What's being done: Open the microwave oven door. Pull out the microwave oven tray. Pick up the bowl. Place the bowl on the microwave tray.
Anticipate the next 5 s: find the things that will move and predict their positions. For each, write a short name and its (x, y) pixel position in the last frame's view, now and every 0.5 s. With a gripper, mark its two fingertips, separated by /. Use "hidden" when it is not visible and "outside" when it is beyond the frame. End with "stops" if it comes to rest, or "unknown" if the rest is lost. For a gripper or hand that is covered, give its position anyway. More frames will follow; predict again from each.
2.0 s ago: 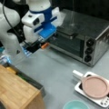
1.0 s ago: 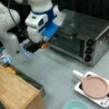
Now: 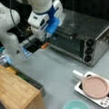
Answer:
glass oven door: (65, 42) (65, 42) (65, 42) (65, 42) (65, 42) (65, 42) (65, 42) (65, 42) (65, 42) (62, 44) (60, 47)
gripper: (47, 35)/(56, 24) (51, 31)/(59, 19) (53, 27)/(61, 15) (55, 26)/(62, 15) (57, 26)/(64, 15) (59, 26)/(66, 15) (61, 29)/(68, 18) (61, 30)/(68, 19) (61, 32)/(67, 21) (57, 39)/(63, 27) (56, 42)/(60, 30)

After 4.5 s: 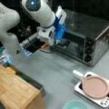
glass oven door: (62, 44) (60, 47) (59, 49) (57, 52) (57, 54) (56, 56) (56, 58) (56, 58) (56, 60) stops
gripper: (57, 39)/(63, 27) (56, 42)/(60, 30) (54, 47)/(58, 34) (54, 54)/(57, 41) (53, 60)/(56, 47) (53, 60)/(55, 47) (51, 65)/(53, 52) (51, 67)/(53, 54) (51, 67)/(52, 54) (52, 66)/(52, 52) (52, 61)/(52, 47)

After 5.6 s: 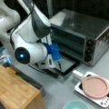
gripper: (54, 55)/(52, 42) (56, 52)/(52, 39) (58, 49)/(52, 37) (59, 48)/(53, 37) (61, 46)/(56, 35) (65, 45)/(59, 34) (65, 47)/(60, 36) (66, 48)/(61, 37) (67, 46)/(62, 36) (68, 45)/(63, 35) (67, 44)/(65, 38)

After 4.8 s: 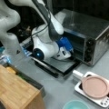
metal oven tray: (70, 41) (70, 41) (70, 41) (70, 42) (69, 42) (67, 44) (67, 45) (67, 45) (66, 45) (66, 45) (66, 46)
gripper: (68, 45)/(64, 36) (66, 42)/(65, 40) (66, 43)/(65, 41) (65, 44)/(64, 42) (63, 46)/(62, 44) (61, 47)/(60, 45) (60, 49)/(59, 47) (59, 49)/(58, 47) (59, 49)/(58, 47) (59, 50)/(58, 48) (59, 50)/(58, 48)

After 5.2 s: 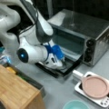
gripper: (59, 53)/(58, 49) (62, 58)/(57, 48) (59, 59)/(55, 47) (56, 54)/(55, 41) (55, 51)/(56, 38) (55, 50)/(59, 36) (55, 49)/(61, 36) (56, 50)/(63, 38) (61, 52)/(68, 40) (61, 58)/(69, 46) (64, 67)/(73, 54)

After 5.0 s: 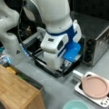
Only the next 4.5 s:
gripper: (64, 67)/(73, 54) (64, 81)/(75, 66) (64, 97)/(74, 81) outside/(70, 93) outside/(69, 99) outside/(70, 104) outside/(71, 107) outside outside outside

